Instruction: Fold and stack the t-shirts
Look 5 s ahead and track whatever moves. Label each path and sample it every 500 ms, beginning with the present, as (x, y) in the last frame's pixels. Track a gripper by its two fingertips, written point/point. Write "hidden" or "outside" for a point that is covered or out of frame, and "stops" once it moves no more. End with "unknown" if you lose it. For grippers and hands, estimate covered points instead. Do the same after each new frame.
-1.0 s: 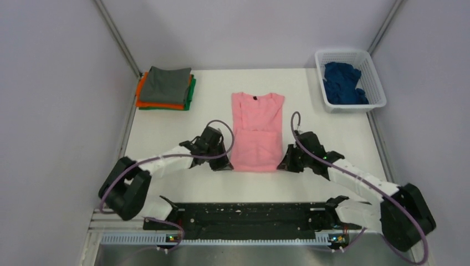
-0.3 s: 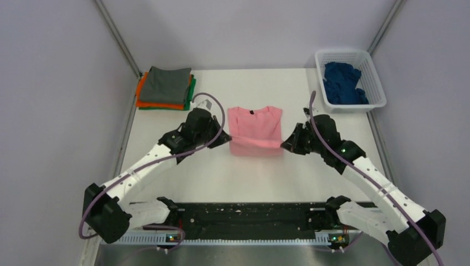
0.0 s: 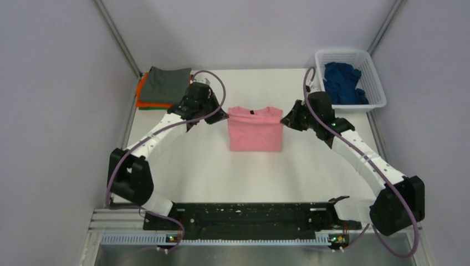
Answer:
pink t-shirt: (256, 129) (255, 126) (254, 125) (254, 125) (256, 125) (235, 116) (200, 101) (188, 86) (184, 74) (175, 73) (174, 76)
robot's left gripper: (227, 116)/(227, 116) (230, 104)/(230, 104) (222, 108)/(237, 100) (224, 124)/(238, 118) (240, 122)/(241, 122) (216, 113)/(216, 113) (187, 91)/(187, 91) (184, 78)/(184, 78) (180, 60)/(180, 60) (169, 56)/(169, 56) (165, 60)/(166, 60)
robot's right gripper: (282, 121)/(283, 121) (282, 108)/(282, 108) (274, 100)/(291, 106) (284, 122)/(301, 127) (290, 132)/(309, 137) (293, 130)/(312, 135) (292, 131)/(311, 135) (292, 131)/(311, 136) (293, 131)/(312, 136) (293, 132)/(312, 137) (292, 135)/(311, 140)

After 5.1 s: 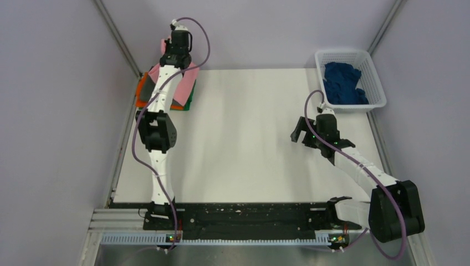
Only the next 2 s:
pink t-shirt: (174, 76) (169, 81) (166, 84) stops
robot's left gripper: (166, 60)/(166, 60) (154, 70)/(154, 70) (142, 81)/(150, 81) (135, 81)/(153, 79) (182, 103)/(203, 98)
robot's right gripper: (292, 135)/(311, 140) (292, 136)/(311, 142) (292, 137)/(311, 142) (292, 136)/(312, 141) (304, 135)/(324, 142)

